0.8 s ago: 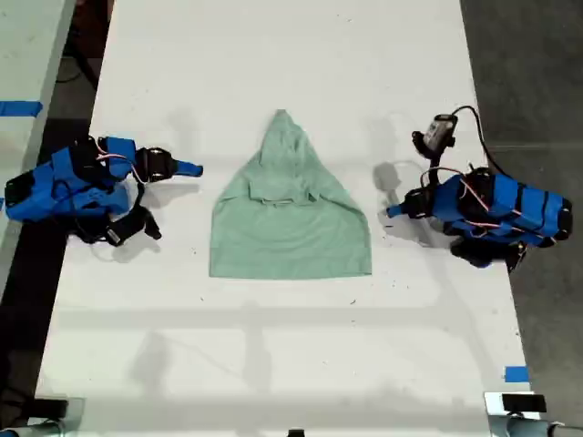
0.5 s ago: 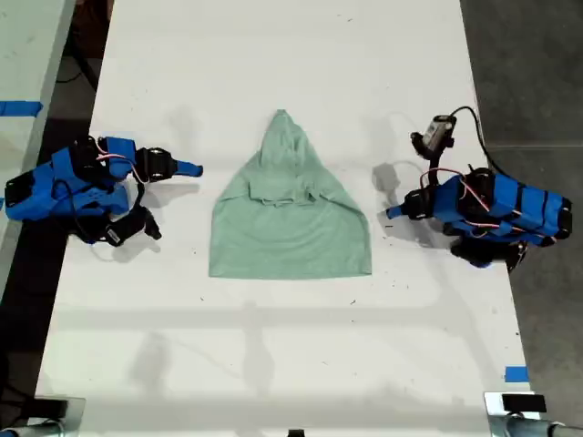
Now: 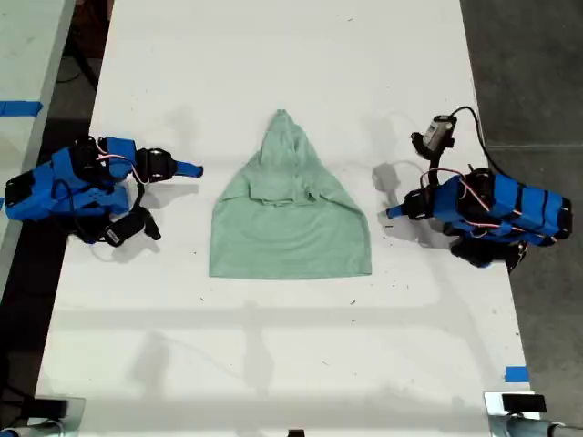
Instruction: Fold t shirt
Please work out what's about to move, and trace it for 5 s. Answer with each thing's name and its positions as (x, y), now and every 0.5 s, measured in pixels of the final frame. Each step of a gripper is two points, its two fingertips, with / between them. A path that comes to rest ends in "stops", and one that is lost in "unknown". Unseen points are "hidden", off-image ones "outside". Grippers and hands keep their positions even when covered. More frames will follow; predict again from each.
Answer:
robot's left gripper: (200, 177)/(200, 177) (200, 177)/(200, 177) (200, 177)/(200, 177) (200, 177)/(200, 177) (200, 177)/(200, 177) (200, 177)/(200, 177) (200, 177)/(200, 177) (200, 177)/(200, 177) (200, 177)/(200, 177) (195, 159)/(195, 159) (195, 160)/(195, 160)
robot's right gripper: (394, 213)/(393, 213) (394, 230)/(382, 229) (385, 243)/(370, 242) (375, 238)/(373, 238) (357, 216)/(356, 216) (333, 235)/(327, 238) (395, 222)/(393, 222) (393, 215)/(392, 215) stops

